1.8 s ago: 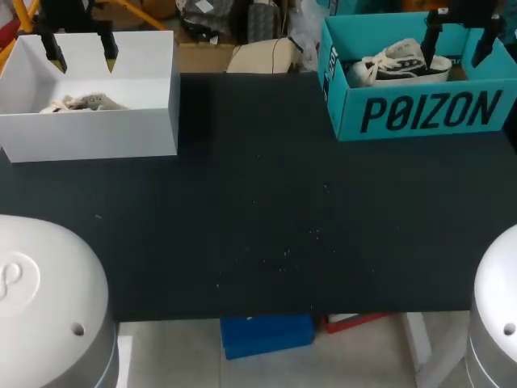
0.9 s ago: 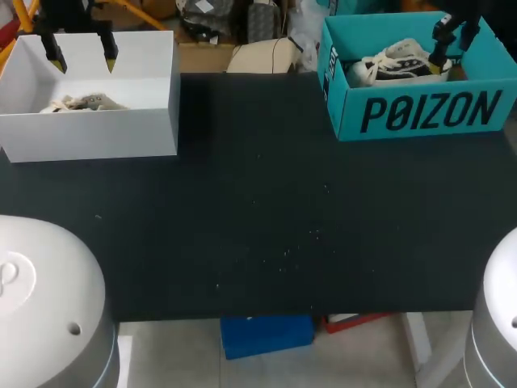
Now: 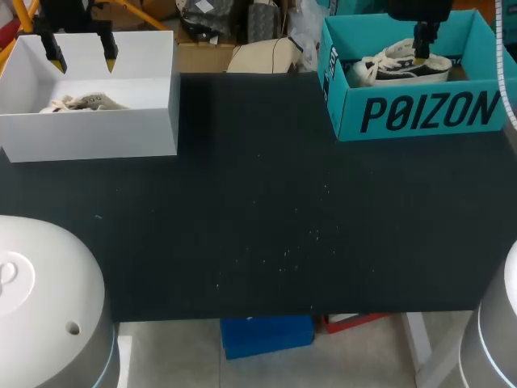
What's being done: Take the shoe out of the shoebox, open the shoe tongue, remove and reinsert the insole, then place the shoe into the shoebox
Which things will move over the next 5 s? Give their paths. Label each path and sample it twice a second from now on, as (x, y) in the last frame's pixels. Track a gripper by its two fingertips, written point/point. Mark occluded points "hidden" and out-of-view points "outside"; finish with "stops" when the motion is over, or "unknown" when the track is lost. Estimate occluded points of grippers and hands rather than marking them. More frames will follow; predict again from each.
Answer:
black and white canvas sneaker: (399, 67) (399, 67) (399, 67) (402, 64) (408, 58) (413, 52) (422, 32) (412, 13) (380, 28) (335, 87) (290, 145)
robot's right gripper: (417, 64)/(416, 51) (411, 58)/(411, 46) (409, 66)/(409, 57) (410, 79)/(410, 71) (408, 81)/(408, 80) (418, 69)/(418, 68) (435, 38)/(435, 38) (423, 12)/(423, 11) (399, 13)/(399, 13) (351, 95)/(351, 95) (294, 158)/(294, 158)

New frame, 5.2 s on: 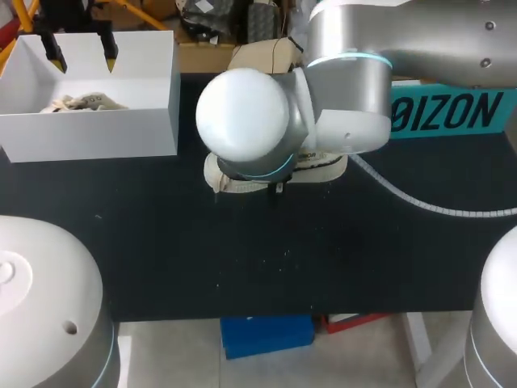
black and white canvas sneaker: (275, 164) (259, 175) (252, 186) (253, 189) stops
blue-backed insole: (279, 161) (263, 171) (256, 186) hidden hidden hidden hidden hidden hidden hidden hidden
robot's right gripper: (280, 173)/(280, 172) (263, 185)/(263, 184) (257, 197)/(257, 196) (259, 204)/(261, 185) (263, 197)/(259, 159) (279, 194)/(272, 156) (282, 195)/(275, 157) (293, 191)/(290, 154) (296, 196)/(297, 163) (300, 195)/(301, 165) (299, 202)/(301, 173)

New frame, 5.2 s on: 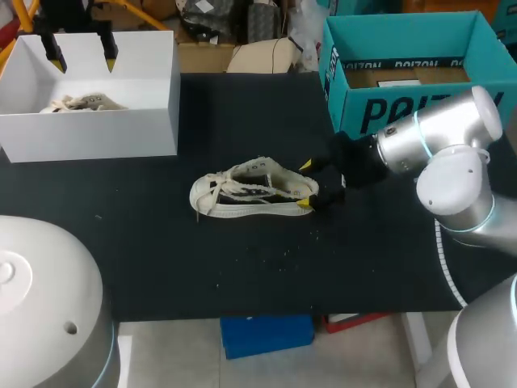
robot's left gripper: (66, 69)/(108, 69) (66, 69)/(108, 69) (66, 69)/(108, 69) (83, 59)/(125, 60) (140, 74)/(182, 80) (141, 77)/(184, 82) (201, 115)/(245, 115) (224, 150)/(266, 155) (238, 163)/(277, 175) (240, 167)/(274, 185) (233, 171)/(265, 189)

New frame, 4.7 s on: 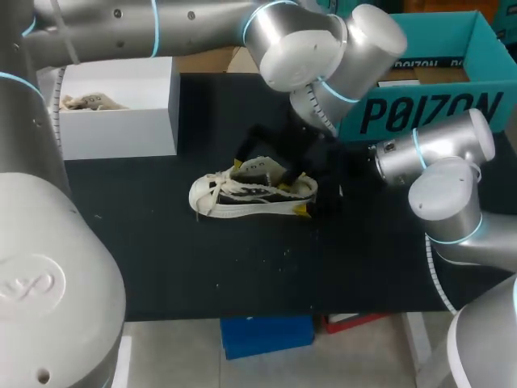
robot's left gripper: (237, 168)/(271, 186) (238, 174)/(260, 187) (252, 176)/(253, 177) (242, 161)/(243, 162) (217, 173)/(218, 174) (198, 182)/(209, 187) (168, 180)/(205, 195) (179, 164)/(215, 179) (232, 151)/(239, 156) (239, 156)/(239, 156) (249, 150)/(249, 150)

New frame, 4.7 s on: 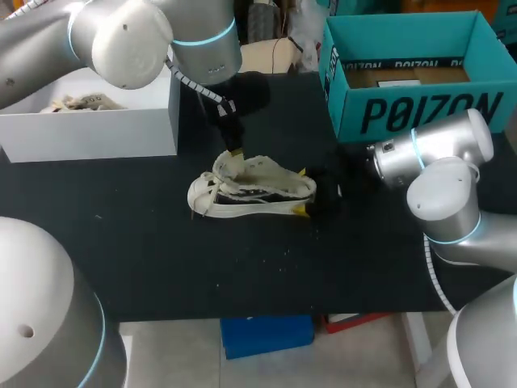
robot's left gripper: (239, 155)/(239, 155) (252, 152)/(252, 152) (255, 162)/(255, 162) (257, 164)/(257, 164) (253, 167)/(253, 167) (254, 173)/(254, 173) (264, 185)/(264, 185) (264, 201)/(264, 201) (264, 206)/(264, 206) (267, 206)/(267, 209) (264, 198)/(263, 208)

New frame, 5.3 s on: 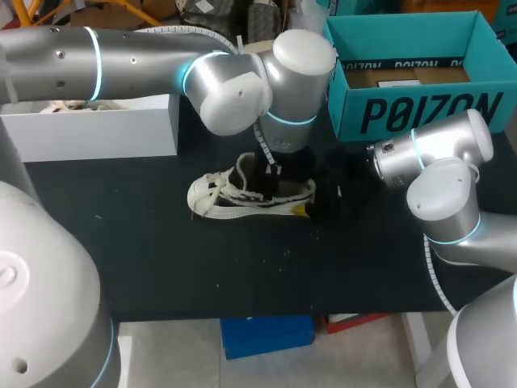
blue-backed insole: hidden hidden hidden hidden (259, 189) (262, 186) (265, 187) (269, 186) (277, 179) stops
robot's left gripper: (261, 197)/(261, 209) (254, 187)/(253, 200) (255, 186)/(254, 197) (257, 194)/(257, 197) (260, 197)/(260, 198) (260, 187)/(260, 188) (264, 190)/(263, 191) (278, 180)/(272, 192) (297, 177)/(291, 189) (306, 180)/(305, 183) (308, 181)/(306, 184)

